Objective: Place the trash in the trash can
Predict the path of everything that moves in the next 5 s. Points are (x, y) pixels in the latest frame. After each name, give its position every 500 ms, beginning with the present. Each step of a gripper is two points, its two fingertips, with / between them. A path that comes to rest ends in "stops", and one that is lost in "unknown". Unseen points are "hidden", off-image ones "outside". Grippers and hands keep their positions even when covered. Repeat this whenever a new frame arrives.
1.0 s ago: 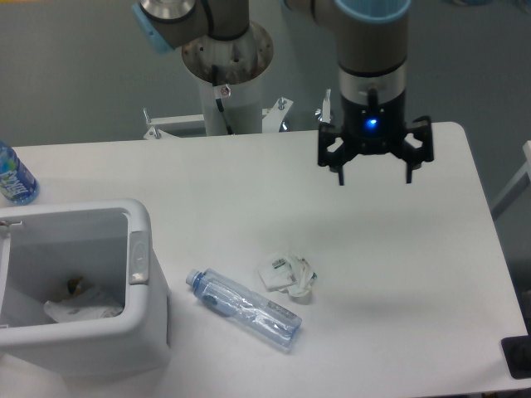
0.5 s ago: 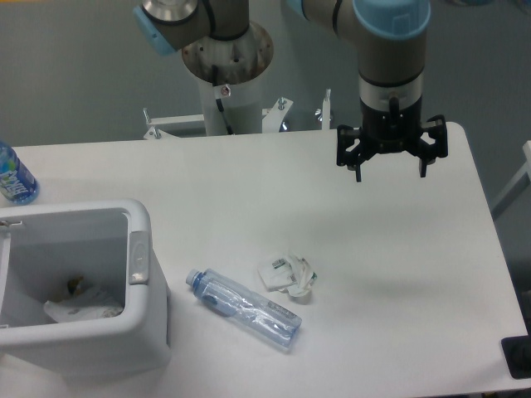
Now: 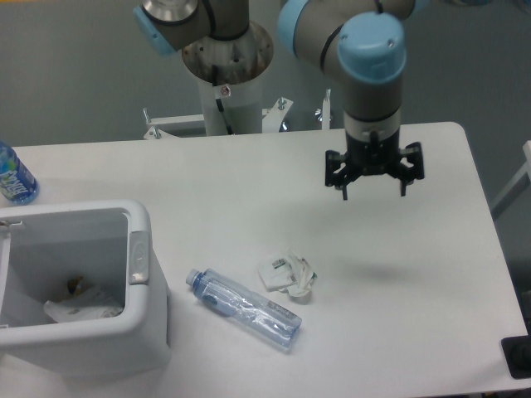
crumpled white wrapper: (288, 276) (288, 276) (288, 276) (288, 276) (290, 275) (288, 280) (277, 303) (163, 290) (105, 292) (102, 301) (102, 301)
gripper: (399, 191)/(346, 195) (349, 229)/(301, 228) (316, 254)/(272, 250) (303, 259)/(272, 256) (305, 254)/(296, 254) (310, 256)/(306, 256) (304, 287)/(298, 287) (201, 261)/(193, 261) (120, 249)/(47, 235) (206, 253)/(139, 258) (287, 285)/(243, 311)

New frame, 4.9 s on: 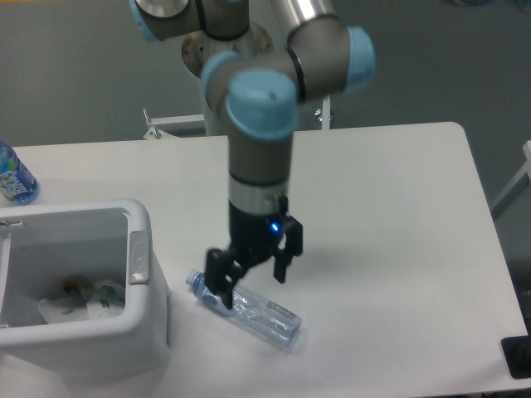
clear plastic bottle: (246, 308) (246, 308) (246, 308) (245, 308) (245, 307) (251, 289) (252, 287) (254, 284) (270, 288) (259, 269) (192, 267)
gripper: (279, 277)/(232, 300) (299, 299)/(261, 327) (301, 306)/(266, 334) (300, 310)/(266, 337) (302, 310)/(269, 338) (299, 313)/(273, 334) (298, 312)/(274, 332) (297, 311)/(275, 329) (321, 314)/(295, 332) (339, 285)/(300, 300) (224, 277)/(172, 285)

